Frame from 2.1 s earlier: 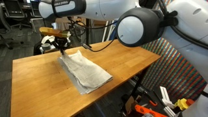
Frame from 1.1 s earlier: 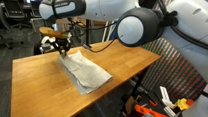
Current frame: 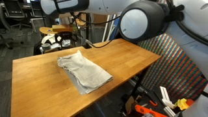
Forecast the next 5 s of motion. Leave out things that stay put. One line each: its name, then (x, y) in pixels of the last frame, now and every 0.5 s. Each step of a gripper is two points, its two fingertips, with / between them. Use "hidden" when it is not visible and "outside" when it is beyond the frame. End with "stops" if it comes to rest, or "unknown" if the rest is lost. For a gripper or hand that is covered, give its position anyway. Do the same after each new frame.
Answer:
gripper: (75, 46)/(63, 48) (79, 51)/(69, 53) (82, 54)/(72, 55) (83, 54)/(74, 55) (85, 52)/(75, 53) (87, 54)/(78, 54) (89, 53)/(80, 53) (89, 52)/(81, 52) (90, 52)/(82, 52) (90, 53)/(82, 52) (89, 51)/(82, 49)

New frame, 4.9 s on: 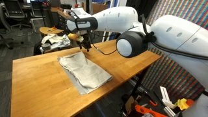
gripper: (89, 51)/(82, 49) (87, 50)/(79, 48) (89, 49)/(80, 49) (91, 49)/(81, 51) (92, 47)/(84, 49) (96, 48)/(88, 49) (101, 47)/(93, 48) (102, 46)/(94, 47) (91, 49)/(79, 49) (83, 50)/(68, 50) (91, 54)/(76, 57)

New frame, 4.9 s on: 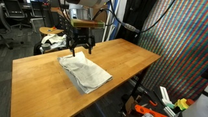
gripper: (90, 54)/(75, 56) (89, 54)/(76, 57) (88, 55)/(77, 57) (86, 59)/(75, 59) (86, 61)/(75, 61) (86, 61)/(76, 61) (88, 59)/(79, 59) (88, 58)/(78, 58) (85, 56)/(74, 56) (82, 48)/(71, 47) (76, 48)/(64, 48)

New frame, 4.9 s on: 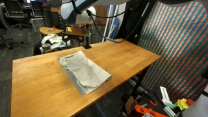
gripper: (78, 46)/(67, 45) (70, 52)/(57, 53) (67, 56)/(54, 57) (67, 56)/(55, 58) (70, 56)/(58, 58) (69, 59)/(61, 60) (66, 59)/(64, 59) (66, 54)/(64, 54) (69, 54)/(62, 53) (70, 52)/(58, 52) (78, 55)/(67, 58)

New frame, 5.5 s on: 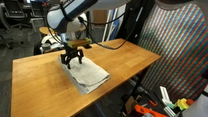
gripper: (81, 64)/(70, 69) (87, 69)/(76, 74) (93, 80)/(81, 87) (88, 81)/(76, 88) (87, 76)/(75, 82) (89, 81)/(84, 85) (89, 84)/(89, 84) (95, 85)/(93, 86) (96, 80)/(88, 87) (87, 57)/(75, 62) (86, 54)/(75, 57)

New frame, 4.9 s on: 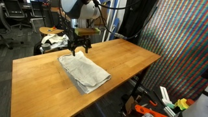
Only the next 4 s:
gripper: (86, 53)/(75, 56) (84, 59)/(78, 60) (84, 60)/(83, 60) (84, 64)/(83, 64) (84, 63)/(83, 63) (85, 62)/(84, 62) (87, 59)/(85, 60) (86, 55)/(85, 55) (81, 55)/(79, 55)

